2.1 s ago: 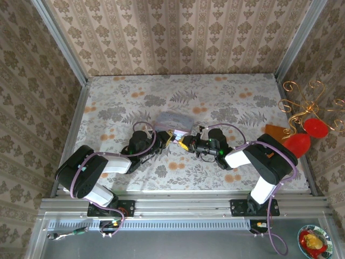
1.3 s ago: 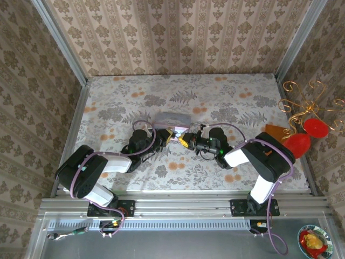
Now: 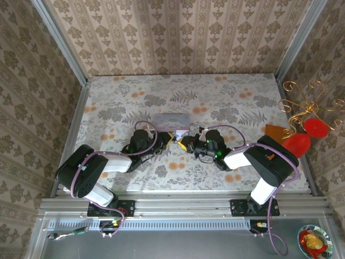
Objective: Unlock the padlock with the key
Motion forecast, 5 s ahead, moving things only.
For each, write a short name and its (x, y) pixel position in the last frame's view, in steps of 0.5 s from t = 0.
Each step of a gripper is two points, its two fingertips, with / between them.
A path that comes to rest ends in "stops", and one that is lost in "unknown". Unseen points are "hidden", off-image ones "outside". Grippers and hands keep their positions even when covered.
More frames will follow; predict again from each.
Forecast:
light blue tin box: (172, 127) (175, 128) (178, 129) stops
small black padlock: (174, 139) (175, 142) (176, 144) (178, 144) stops
small silver key: (177, 142) (177, 146) (178, 148) (181, 147) stops
robot's left gripper: (173, 138)/(173, 137) (174, 141)/(175, 139) (176, 142)/(177, 141) (177, 143)/(178, 141) (179, 143)/(179, 142) (180, 143)/(181, 142) (180, 143)/(181, 141) (179, 141)/(180, 140) stops
robot's right gripper: (178, 142)/(179, 142) (178, 146)/(178, 146) (177, 148)/(177, 148) (183, 146)/(183, 146) (185, 145)/(185, 146) (183, 146)/(183, 146) (184, 145)/(185, 146) (186, 142)/(188, 145) (185, 145)/(187, 148) (184, 144)/(185, 146) (185, 145)/(185, 145)

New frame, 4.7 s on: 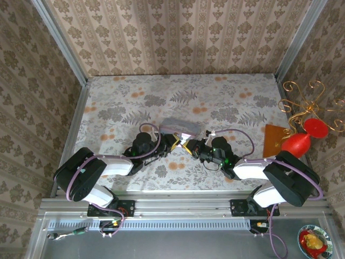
light blue tin box: (180, 131) (180, 131) (180, 130) (180, 130) (180, 130) (180, 130) (180, 130) (180, 130) (180, 131) (180, 132) (172, 132)
small black padlock: (178, 142) (180, 143) (180, 144) (180, 143) (179, 143) (179, 142) (179, 142) (179, 142) (178, 144) (176, 146) (167, 146)
small silver key: (182, 146) (183, 147) (184, 147) (183, 147) (183, 146) (183, 146) (183, 146) (183, 146) (181, 148) (178, 150) (171, 151)
robot's left gripper: (178, 140)/(179, 139) (179, 142)/(179, 141) (181, 142)/(181, 141) (180, 142)/(180, 140) (179, 140)/(179, 139) (179, 140)/(179, 139) (179, 140)/(180, 138) (179, 141)/(180, 139) (179, 141)/(180, 140) (178, 146)/(179, 145) (164, 144)/(165, 143)
robot's right gripper: (184, 145)/(185, 145) (185, 145)/(185, 146) (185, 143)/(185, 143) (187, 140)/(188, 143) (187, 145)/(189, 149) (186, 146)/(187, 149) (185, 146)/(185, 147) (185, 146)/(185, 146) (184, 145)/(184, 145) (184, 143)/(188, 146) (186, 148)/(197, 147)

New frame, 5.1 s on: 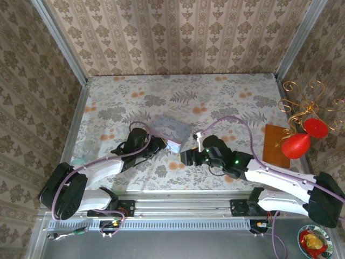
light blue tin box: (170, 132) (168, 136) (167, 137) (165, 137) (165, 138) (165, 138) (167, 136) (170, 133) (173, 133) stops
small black padlock: (165, 146) (164, 148) (164, 149) (163, 149) (163, 149) (163, 149) (167, 151) (169, 151) (170, 152) stops
small silver key: (169, 151) (167, 153) (166, 154) (165, 154) (164, 155) (164, 155) (168, 156) (170, 155) (172, 156) stops
robot's left gripper: (164, 144)/(165, 143) (164, 146)/(165, 145) (163, 147)/(164, 146) (163, 147)/(164, 146) (164, 148)/(165, 147) (164, 148)/(165, 147) (165, 150)/(167, 149) (166, 148)/(168, 147) (166, 149)/(169, 148) (151, 148)/(159, 145) (148, 132)/(158, 130)
robot's right gripper: (181, 154)/(192, 150) (163, 164)/(171, 155) (165, 158)/(172, 151) (166, 155)/(172, 149) (166, 156)/(171, 151) (167, 155)/(169, 153) (168, 158)/(168, 157) (175, 157)/(182, 155) (178, 154)/(184, 154) (178, 153)/(186, 152) (173, 154)/(182, 154)

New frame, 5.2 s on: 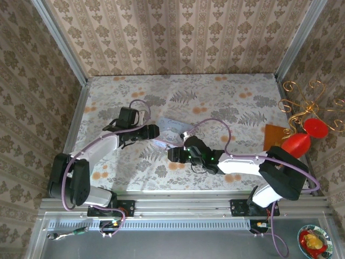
light blue tin box: (172, 134) (173, 131) (175, 128) stops
small black padlock: (170, 152) (172, 150) (175, 149) (174, 149) (173, 149) (172, 149) (171, 148) (173, 149) (175, 149) (177, 148) (180, 146)
robot's left gripper: (148, 133)/(158, 132) (152, 135)/(162, 133) (157, 135)/(166, 134) stops
robot's right gripper: (169, 153)/(178, 152) (173, 145)/(182, 145) (179, 148)/(186, 149) (176, 149)/(180, 150) (173, 147)/(177, 148) (173, 147)/(177, 147) (172, 147)/(174, 147) (174, 148)/(175, 148) (177, 148)/(177, 148) (179, 146)/(180, 147) (185, 144)/(185, 144)

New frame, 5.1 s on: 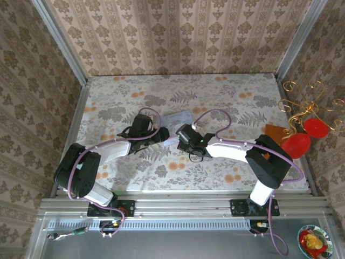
small black padlock: (181, 146) (184, 144) (187, 142) (189, 140) (194, 140) (200, 145) (199, 158) (201, 167) (204, 171) (208, 173) (208, 173)
small silver key: hidden hidden hidden hidden hidden (200, 153) (199, 163) (201, 172) (205, 175) (210, 178) (210, 178)
robot's left gripper: (158, 136)/(167, 134) (160, 137)/(170, 134) (163, 136)/(172, 134) (163, 136)/(172, 134) (157, 137)/(168, 134) (139, 140)/(150, 140) (129, 146)/(141, 146) (129, 146)/(142, 147) (129, 146)/(142, 147) (129, 147)/(142, 147) (117, 137)/(137, 135)
robot's right gripper: (186, 144)/(186, 144) (188, 143)/(189, 143) (190, 140)/(190, 140) (192, 138)/(193, 138) (198, 135)/(199, 135) (202, 144)/(202, 144) (200, 155)/(200, 155) (202, 167)/(203, 167) (205, 168)/(205, 169) (205, 163)/(216, 164) (206, 141)/(227, 138)

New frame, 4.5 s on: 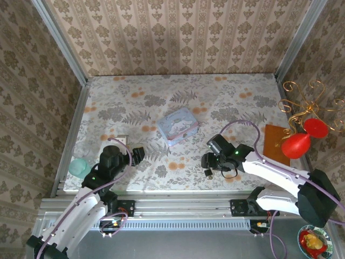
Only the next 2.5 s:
robot's left gripper: (129, 147)/(142, 147) (118, 137)/(137, 136) (103, 127)/(123, 126) (104, 122)/(123, 123) (101, 121)/(120, 120) (101, 123)/(120, 122)
robot's right gripper: (205, 163)/(216, 165) (206, 142)/(227, 139) (225, 131)/(245, 126) (224, 130)/(243, 125) (225, 123)/(243, 118) (226, 121)/(243, 118)

